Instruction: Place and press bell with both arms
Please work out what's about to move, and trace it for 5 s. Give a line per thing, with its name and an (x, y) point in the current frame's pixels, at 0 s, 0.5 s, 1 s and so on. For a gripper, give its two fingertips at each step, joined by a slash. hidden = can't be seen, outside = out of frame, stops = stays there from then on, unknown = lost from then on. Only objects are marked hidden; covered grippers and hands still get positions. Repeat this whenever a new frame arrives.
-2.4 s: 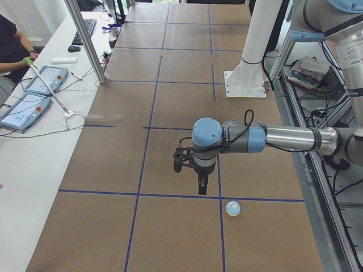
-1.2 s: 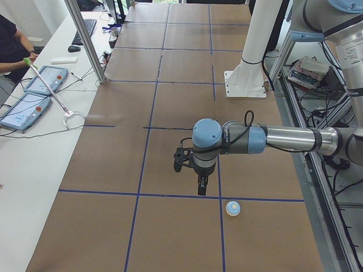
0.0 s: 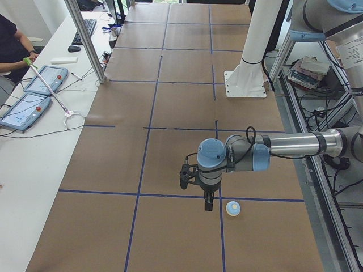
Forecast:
robot's left gripper: (208, 207)/(210, 186) (212, 227)/(214, 205) (220, 223)/(223, 203) (224, 217)/(226, 197) (227, 215)/(230, 196) (230, 216)/(232, 197) (230, 215)/(233, 197) (230, 215)/(234, 197) stops

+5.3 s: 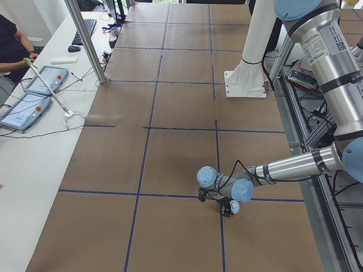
small blue bell: (233, 207) (217, 169) (202, 131) (188, 99) (178, 82) (173, 80) (169, 78) (170, 79) stops
robot's left gripper: (231, 213)/(234, 201) (217, 183)/(219, 171) (200, 138)/(202, 128) (188, 100)/(188, 92) (176, 84)/(175, 77) (171, 83)/(169, 77) (171, 83)/(169, 77) (172, 83)/(171, 78) (172, 84)/(171, 77) (172, 84)/(170, 76) (173, 80)/(170, 71)

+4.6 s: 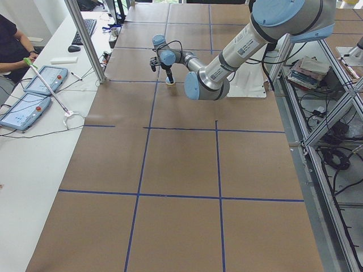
robot's left gripper: (172, 83)/(170, 75) (173, 80)/(171, 71) (177, 89)/(175, 78) (183, 98)/(181, 86) (184, 102)/(183, 90) (191, 110)/(191, 97) stops
robot's right gripper: (205, 2)/outside (201, 3)/outside (192, 17)/(193, 15) (188, 41)/(192, 39) (187, 60)/(192, 57) (183, 73)/(184, 72) (176, 73)/(176, 73) (172, 74)/(172, 74) (170, 77)/(170, 77) stops

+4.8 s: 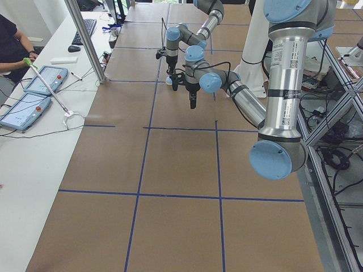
robot's left gripper: (192, 109)/(192, 96) (192, 109)/(192, 96) (192, 109)/(192, 96) (193, 117)/(194, 104) (190, 138)/(194, 124) (187, 170)/(195, 153) (196, 194)/(202, 174) (199, 204)/(202, 183) (194, 202)/(198, 181) (189, 189)/(192, 169) (192, 194)/(196, 174)
robot's right gripper: (171, 78)/(171, 78) (169, 76)/(169, 76) (173, 58)/(173, 58) (179, 35)/(179, 34) (184, 16)/(185, 14) (193, 4)/(192, 0) (201, 2)/outside (203, 2)/outside (202, 2)/outside stops

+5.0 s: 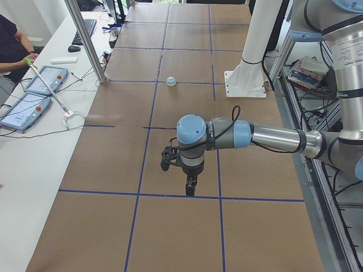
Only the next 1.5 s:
robot's left gripper: (192, 194)/(195, 173) (194, 191)/(198, 171) (188, 187)/(193, 168) (188, 181)/(194, 162)

